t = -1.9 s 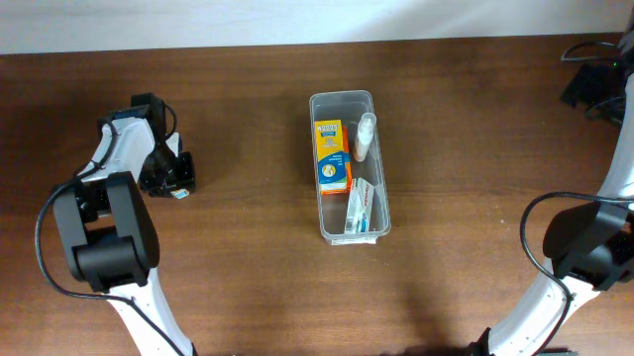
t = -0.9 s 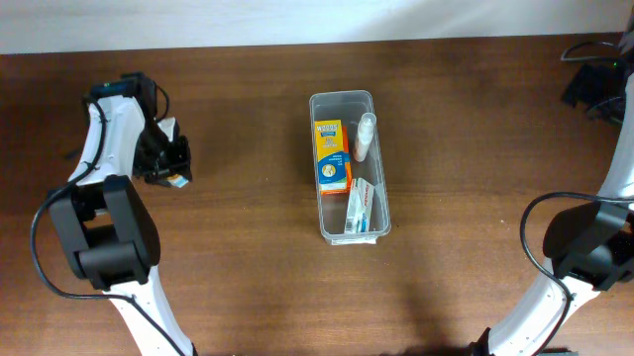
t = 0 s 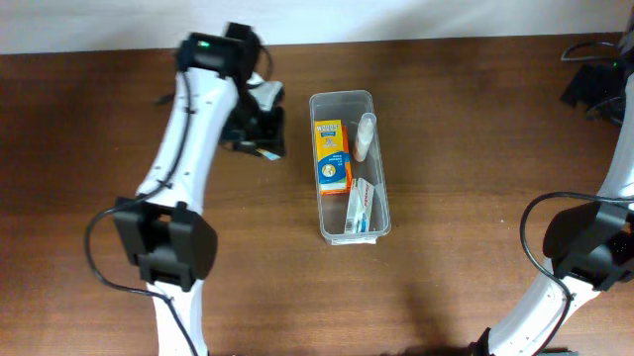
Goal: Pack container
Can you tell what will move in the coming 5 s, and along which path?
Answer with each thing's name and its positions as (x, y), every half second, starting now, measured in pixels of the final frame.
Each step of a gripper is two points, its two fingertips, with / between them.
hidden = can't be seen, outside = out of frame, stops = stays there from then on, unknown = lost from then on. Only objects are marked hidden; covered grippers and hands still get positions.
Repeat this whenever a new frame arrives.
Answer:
small gold-lidded jar: (266, 150) (331, 169) hidden (331, 182) (334, 189) (336, 194) (336, 196) (334, 198) (334, 202) stops
robot's left gripper: (268, 154)/(285, 154) (321, 170)/(339, 175) (326, 171)/(344, 177) (324, 181)/(341, 187) (332, 190)/(349, 196) (331, 195)/(348, 201) (332, 200)/(349, 207) (329, 198)/(346, 206) (329, 201)/(345, 209) (326, 200)/(346, 210) (327, 185)/(347, 194)

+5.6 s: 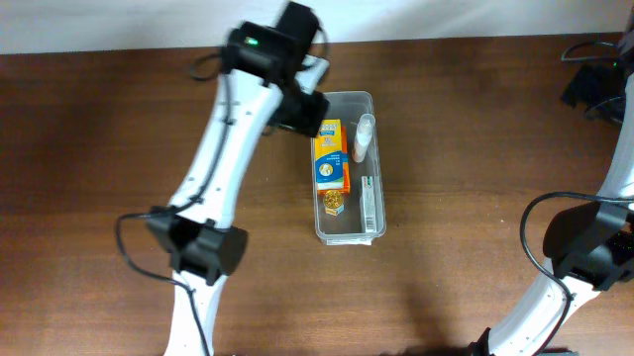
robot's left gripper: (284, 122)/(317, 130) (146, 121)/(204, 119) (149, 151)/(203, 143) (150, 151)/(203, 143) (150, 151)/(203, 143) (150, 151)/(203, 143) (115, 131)/(176, 124) (110, 165)/(171, 154) (115, 214)/(175, 200) (124, 231)/(179, 215) (132, 233)/(183, 217)

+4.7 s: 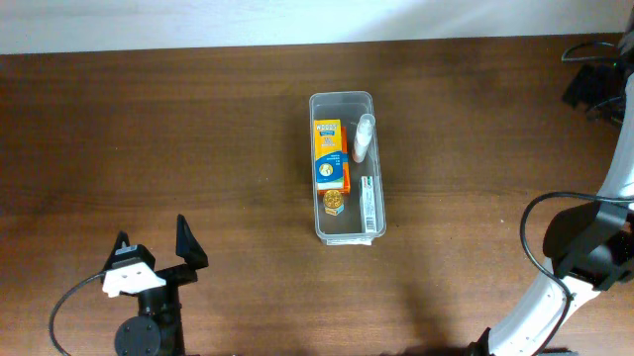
robot's left gripper: (126, 232)/(179, 216) (138, 235)/(187, 219) (143, 236)/(192, 222) stops
robot's right gripper: (578, 104)/(631, 129) (578, 104)/(630, 129) (578, 104)/(631, 129) (578, 104)/(631, 129) (578, 104)/(631, 129) (578, 104)/(631, 129) (598, 50)/outside (585, 26)/outside (525, 114)/(601, 120) (489, 188)/(556, 187) (467, 202)/(528, 197)

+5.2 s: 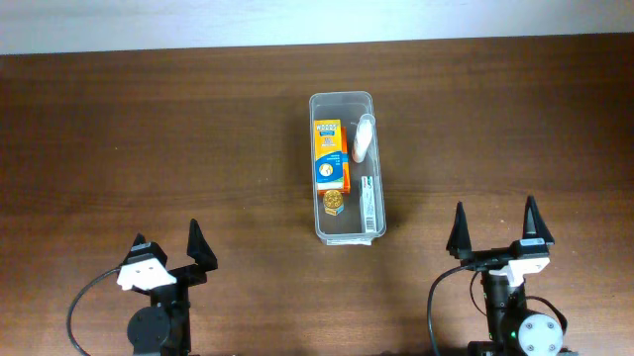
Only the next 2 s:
robot's right gripper: (461, 203)/(520, 198) (446, 217)/(498, 212) stops

